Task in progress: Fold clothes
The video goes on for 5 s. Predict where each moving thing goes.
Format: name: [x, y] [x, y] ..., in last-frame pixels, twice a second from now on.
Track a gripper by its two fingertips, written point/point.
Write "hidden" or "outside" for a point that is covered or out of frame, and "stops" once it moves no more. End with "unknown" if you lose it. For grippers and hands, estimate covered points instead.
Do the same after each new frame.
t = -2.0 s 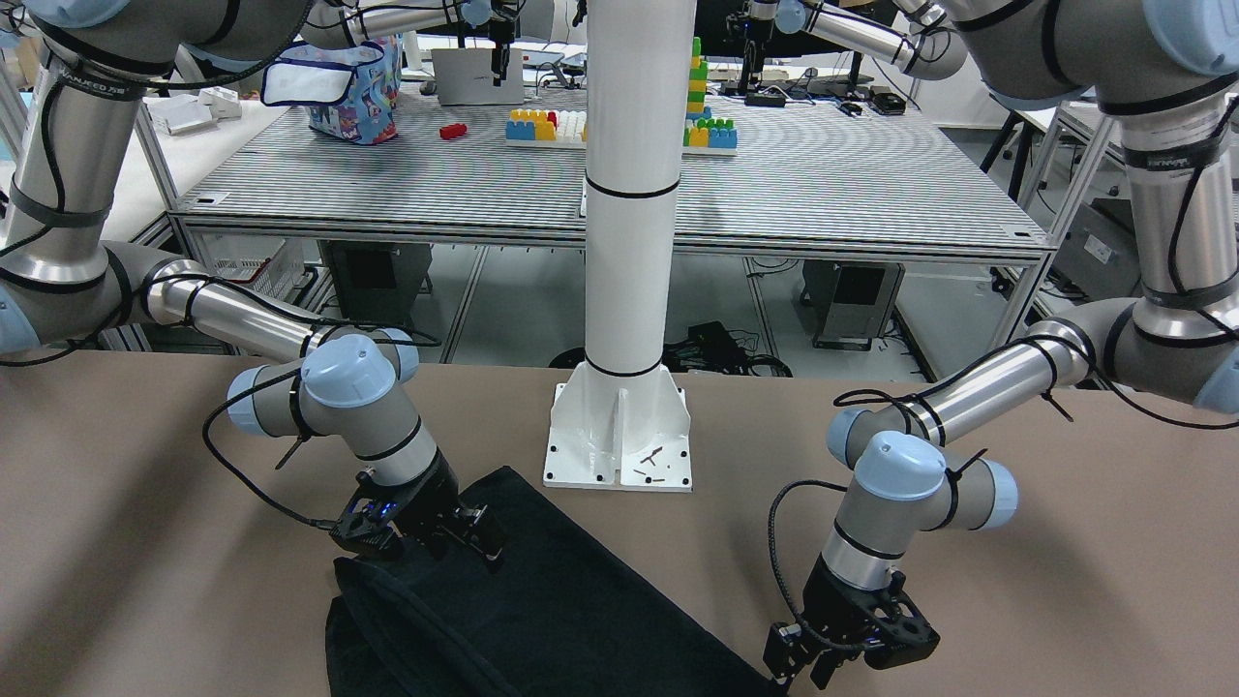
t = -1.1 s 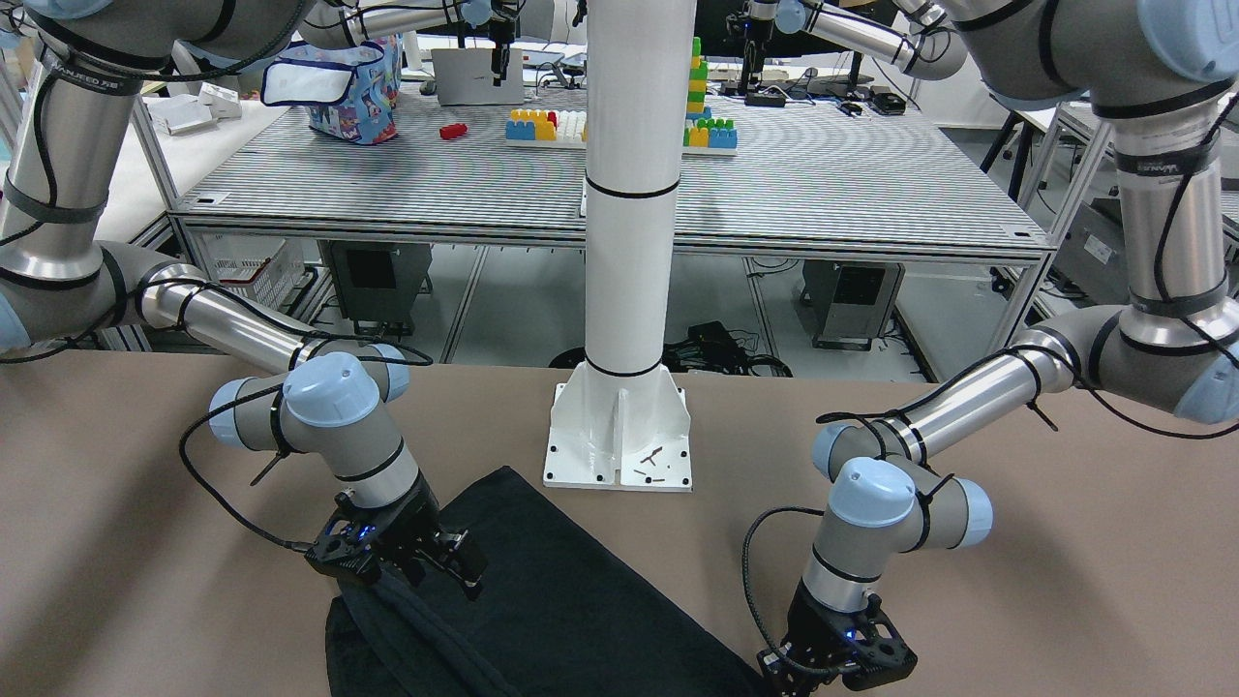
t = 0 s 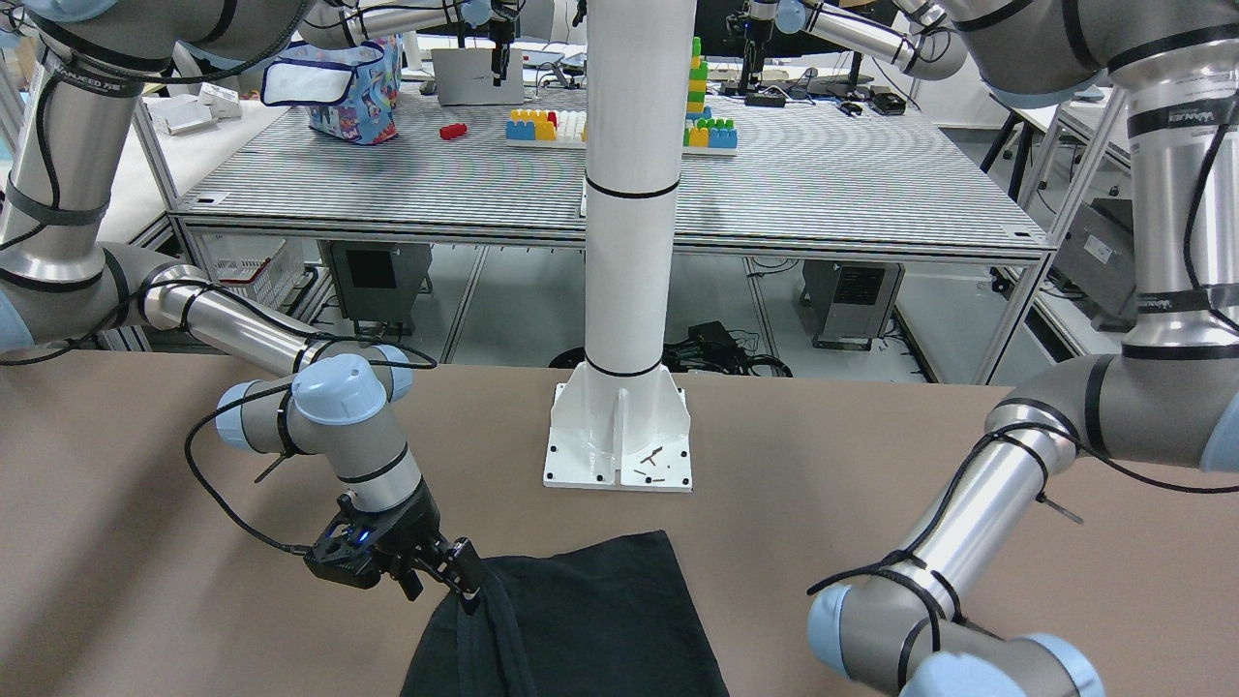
black garment: [571, 647] [590, 658] [609, 668] [612, 670] [612, 670] [612, 670] [612, 670] [612, 670] [612, 670] [580, 654] [561, 642]
left gripper: [412, 596]/[470, 610] [421, 602]/[479, 613] [429, 607]/[487, 617] [462, 603]/[516, 607] [500, 597]/[549, 595] [527, 600]/[565, 594] [538, 608]/[563, 603] [538, 609]/[557, 605] [538, 610]/[550, 607] [499, 570]/[508, 569] [470, 558]/[489, 555]

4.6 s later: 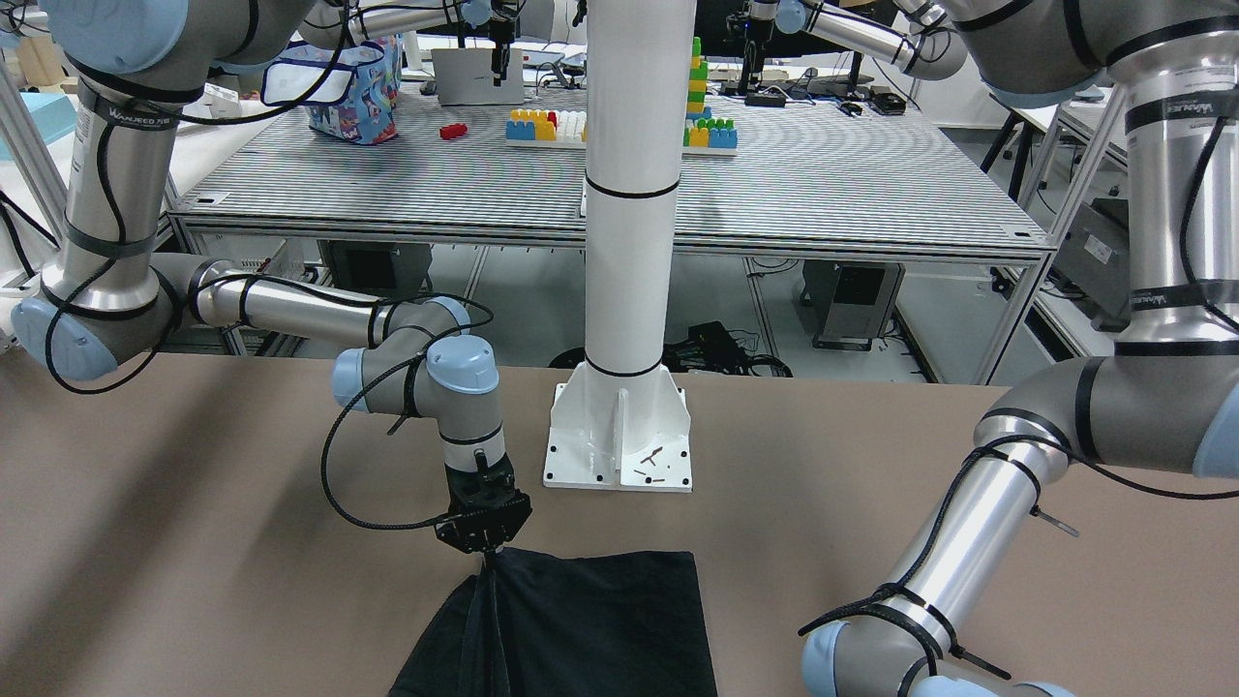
black garment: [569, 649] [559, 639] [550, 631] stops
left gripper: [486, 556]/[494, 556] [465, 559]/[488, 555] [446, 567]/[483, 559] [439, 621]/[496, 609] [428, 665]/[500, 649] [398, 667]/[472, 649] [369, 669]/[445, 649] [362, 677]/[440, 656] [390, 694]/[470, 675] [408, 695]/[489, 690] [415, 695]/[496, 695]

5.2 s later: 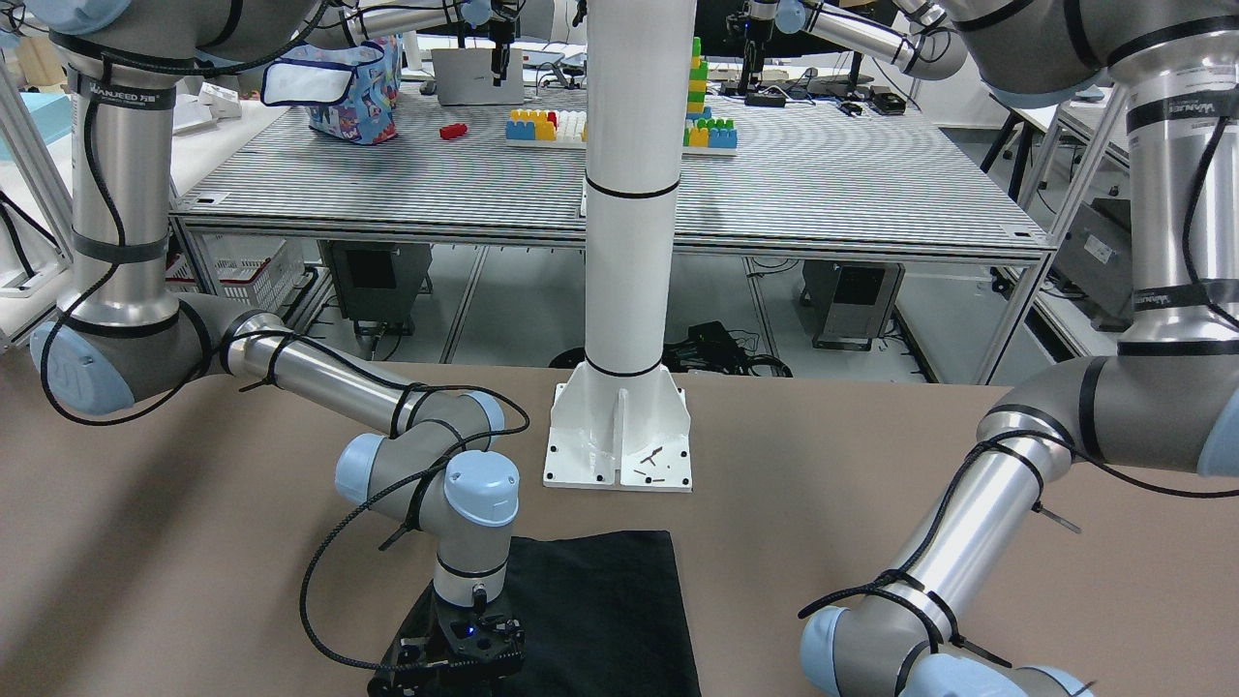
left gripper: [414, 695]/[496, 695] outside outside outside outside outside outside outside [432, 609]/[492, 622] [436, 552]/[474, 562] [440, 559]/[469, 564]

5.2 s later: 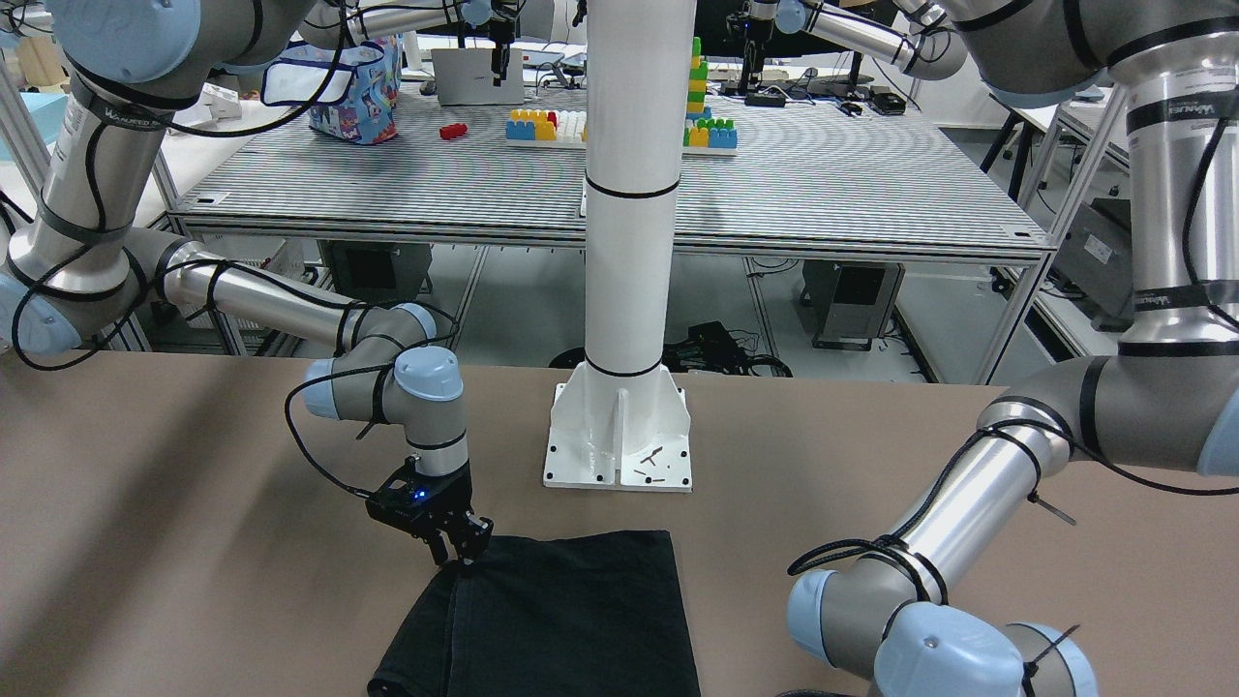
black garment: [550, 631] [560, 630] [571, 628] [577, 625] stops
left gripper: [441, 562]/[467, 565] [467, 553]/[485, 556] [492, 544]/[502, 546] [504, 535]/[511, 537] [507, 527]/[515, 529] stops
right gripper: outside outside outside outside outside [741, 619]/[789, 609] [720, 576]/[757, 575] [699, 533]/[726, 540] [702, 528]/[720, 534] stops

